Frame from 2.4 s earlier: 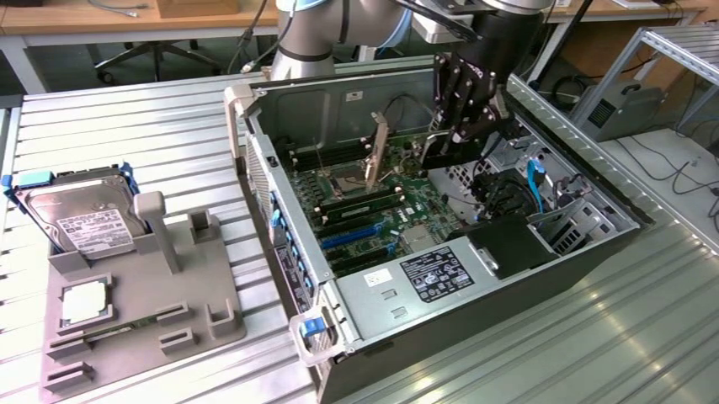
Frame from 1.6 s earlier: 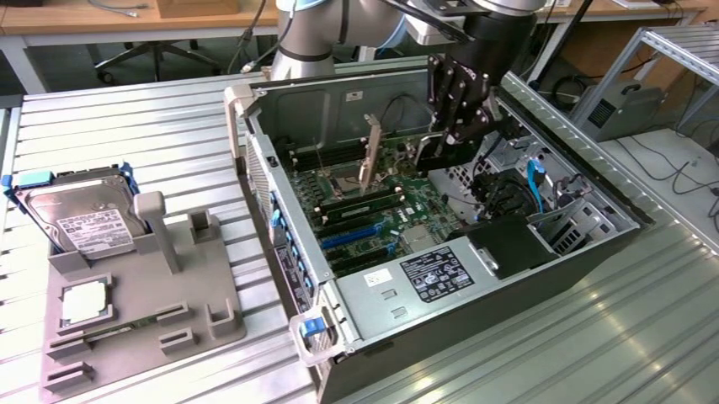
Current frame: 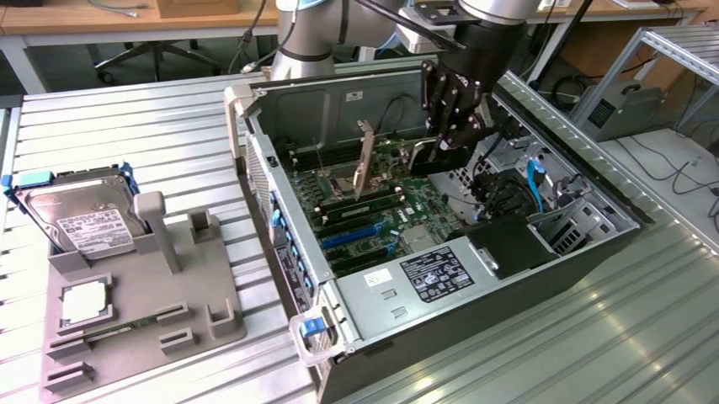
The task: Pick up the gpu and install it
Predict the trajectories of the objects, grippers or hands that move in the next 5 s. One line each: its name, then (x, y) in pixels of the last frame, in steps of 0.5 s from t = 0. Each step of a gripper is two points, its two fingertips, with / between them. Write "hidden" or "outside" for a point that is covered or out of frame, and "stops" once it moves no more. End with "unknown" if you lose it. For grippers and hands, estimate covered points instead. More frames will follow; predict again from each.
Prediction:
graphics card with metal bracket: (413, 159) (413, 159) (412, 160) (409, 162) (407, 163) (405, 164) (404, 165) stops
black two-finger gripper: (444, 150)/(440, 141) (444, 150)/(440, 141) (442, 151)/(439, 142) (439, 151)/(436, 143) (437, 153)/(434, 144) (435, 154)/(432, 145) (433, 155)/(430, 146) (431, 156)/(428, 147) stops

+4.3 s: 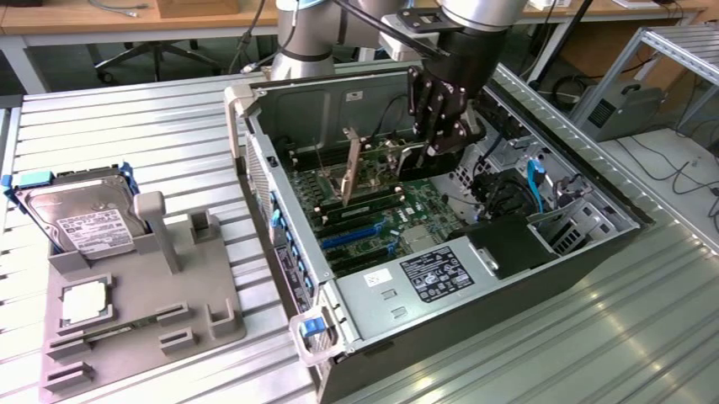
graphics card with metal bracket: (402, 166) (401, 168) (400, 169) (400, 170) (398, 170) (396, 172) (394, 173) (393, 174) stops
black two-finger gripper: (431, 156)/(428, 147) (430, 159)/(427, 150) (429, 160)/(426, 151) (429, 161)/(425, 152) (427, 161)/(424, 152) (425, 162)/(422, 153) (423, 163)/(420, 154) (422, 164)/(419, 155) stops

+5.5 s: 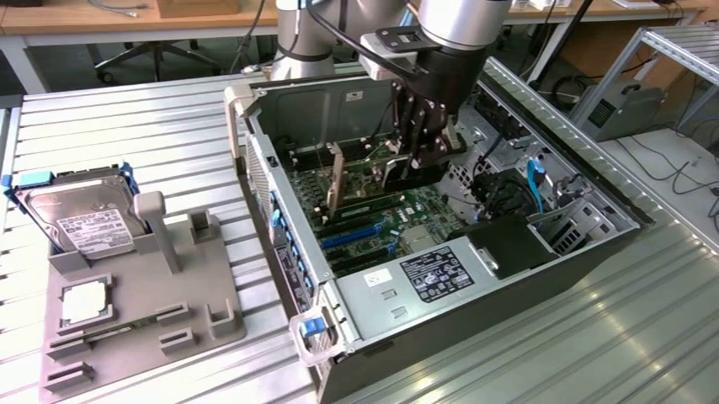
graphics card with metal bracket: (386, 180) (386, 180) (385, 183) (382, 187) (381, 190) (380, 192) (378, 194) (376, 196) (373, 200) (370, 203) (367, 206)
black two-finger gripper: (416, 169)/(412, 160) (416, 170)/(412, 161) (413, 173)/(410, 164) (409, 177)/(406, 168) (408, 180)/(404, 171) (406, 182)/(403, 173) (404, 184)/(401, 175) (402, 186)/(399, 177) (399, 190)/(396, 181) (395, 195)/(392, 186) (392, 199)/(389, 190)

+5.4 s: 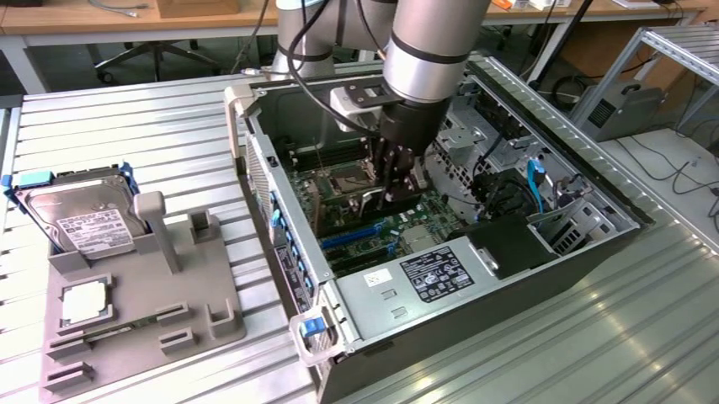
graphics card with metal bracket: (365, 209) (363, 210) (362, 211) (360, 213) (359, 214) (357, 215) (356, 216) (354, 217) stops
black two-finger gripper: (389, 202)/(386, 193) (387, 203)/(385, 194) (385, 205)/(383, 196) (384, 206)/(382, 197) (382, 207)/(380, 198) (380, 209)/(378, 200) (378, 210)/(376, 201) (377, 211)/(374, 202) stops

